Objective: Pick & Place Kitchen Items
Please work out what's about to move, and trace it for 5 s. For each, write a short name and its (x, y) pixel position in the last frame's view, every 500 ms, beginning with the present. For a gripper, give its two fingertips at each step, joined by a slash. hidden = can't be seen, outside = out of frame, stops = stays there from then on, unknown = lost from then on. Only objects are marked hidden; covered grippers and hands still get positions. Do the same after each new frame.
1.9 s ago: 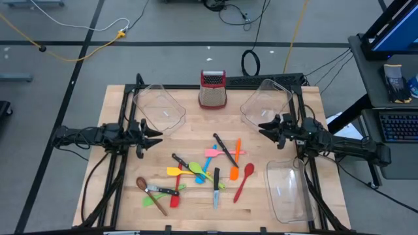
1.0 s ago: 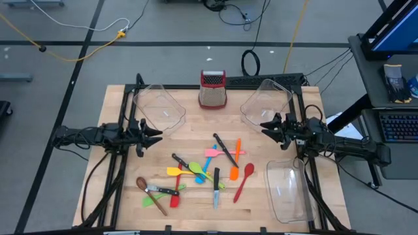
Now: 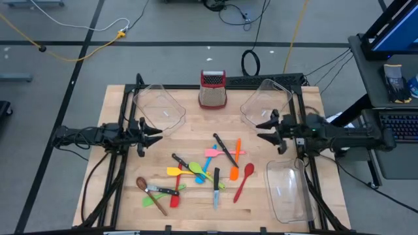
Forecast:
robot's right gripper: (255, 135)/(254, 128) (228, 143)/(228, 134) (215, 149)/(216, 136) (218, 140)/(221, 128) (219, 143)/(223, 132) (219, 142)/(223, 131) (220, 142)/(225, 131) (220, 143)/(226, 133) (218, 142)/(224, 132) (217, 142)/(222, 132) (220, 146)/(225, 136)

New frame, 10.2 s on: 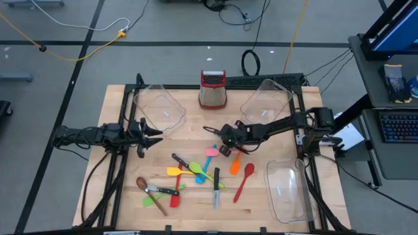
black knife: (231, 142) (229, 140) (222, 144) (219, 147) (220, 150) (221, 154) (222, 155) (222, 154) stops
robot's left gripper: (163, 133)/(163, 139) (163, 134)/(163, 138) (165, 134)/(164, 138) (178, 143)/(176, 146) (195, 149)/(194, 154) (205, 147)/(206, 152) (208, 149)/(208, 157) (210, 151)/(210, 158) (207, 155)/(209, 163) (209, 154)/(211, 160) (208, 158)/(208, 159)
robot's right gripper: (222, 139)/(224, 137) (220, 137)/(221, 135) (211, 145)/(212, 142) (209, 148)/(209, 145) (212, 150)/(212, 148) (213, 158)/(213, 156) (213, 158)/(213, 156) (212, 158)/(212, 156) (209, 155)/(208, 153) stops

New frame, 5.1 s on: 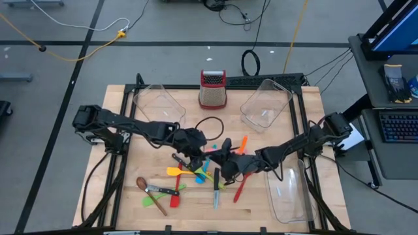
black knife: (219, 152) (205, 136) (195, 158) (186, 181) (176, 203) (175, 175) (173, 147) (165, 124) (155, 114) (156, 112) (160, 111)
robot's left gripper: (205, 157)/(205, 158) (196, 142)/(196, 143) (192, 140)/(193, 141) (185, 167)/(186, 168) (186, 204)/(186, 205) (191, 216)/(191, 218) (181, 163)/(182, 164) (159, 128)/(160, 129) (151, 120)/(152, 120) (153, 119)/(154, 119) (156, 117)/(157, 117)
robot's right gripper: (210, 157)/(209, 153) (217, 148)/(218, 143) (231, 150)/(232, 146) (229, 161)/(230, 156) (228, 166)/(228, 162) stops

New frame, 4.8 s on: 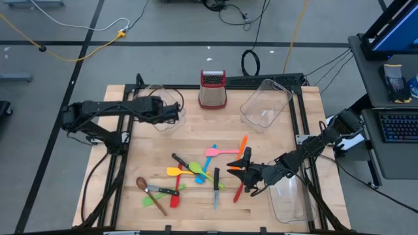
robot's left gripper: (155, 116)/(156, 116) (157, 120)/(158, 120) (159, 121)/(160, 121) (160, 122)/(162, 122) (162, 122)/(164, 122) (160, 122)/(166, 123) (163, 116)/(169, 117) (165, 145)/(170, 147) (167, 167)/(171, 171) (197, 176)/(198, 183) (207, 170)/(205, 176)

